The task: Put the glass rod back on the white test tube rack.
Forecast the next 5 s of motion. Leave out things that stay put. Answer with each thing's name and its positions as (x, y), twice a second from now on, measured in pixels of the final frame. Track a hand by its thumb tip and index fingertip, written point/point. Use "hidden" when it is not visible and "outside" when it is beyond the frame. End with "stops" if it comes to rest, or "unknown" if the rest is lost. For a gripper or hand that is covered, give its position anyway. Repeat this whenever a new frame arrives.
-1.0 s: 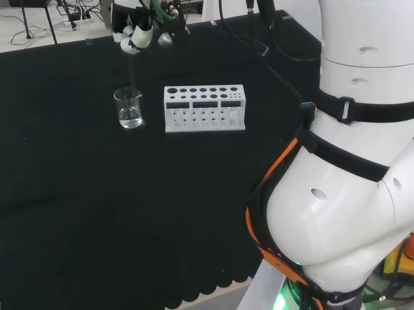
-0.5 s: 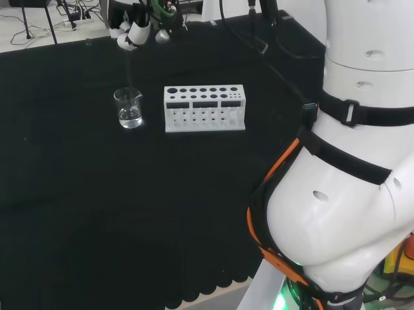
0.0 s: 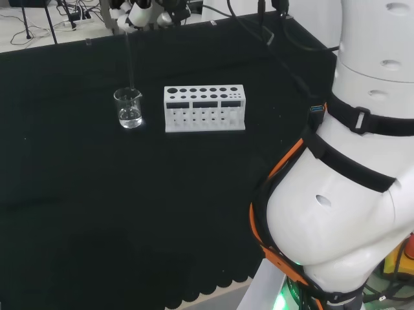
clear glass rod: (129, 57) (146, 49) (163, 41) (180, 34) (182, 37) (185, 40) (187, 43) (166, 50) (160, 51) (163, 51) (166, 54)
black and white robot hand: (117, 14)/(125, 27) (136, 9)/(143, 21) (155, 5)/(161, 15) (173, 0)/(179, 9) (175, 2)/(181, 12) (177, 3)/(183, 15) (179, 5)/(184, 18) (158, 10)/(165, 23) (151, 11)/(159, 25) (154, 12)/(161, 25) (157, 15)/(165, 28)

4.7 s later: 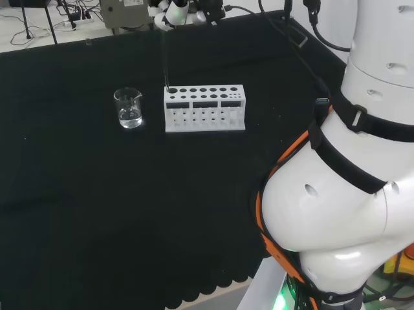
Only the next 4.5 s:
clear glass rod: (164, 52) (168, 55) (171, 58) (173, 65) (173, 71) (173, 76) (173, 80) (172, 82) stops
black and white robot hand: (155, 12)/(162, 26) (158, 16)/(166, 30) (162, 19)/(170, 33) (166, 26)/(173, 39) (167, 33)/(174, 45) (166, 38)/(173, 49) (165, 43)/(173, 54) (163, 39)/(176, 53) (158, 33)/(179, 52) (156, 30)/(178, 50)

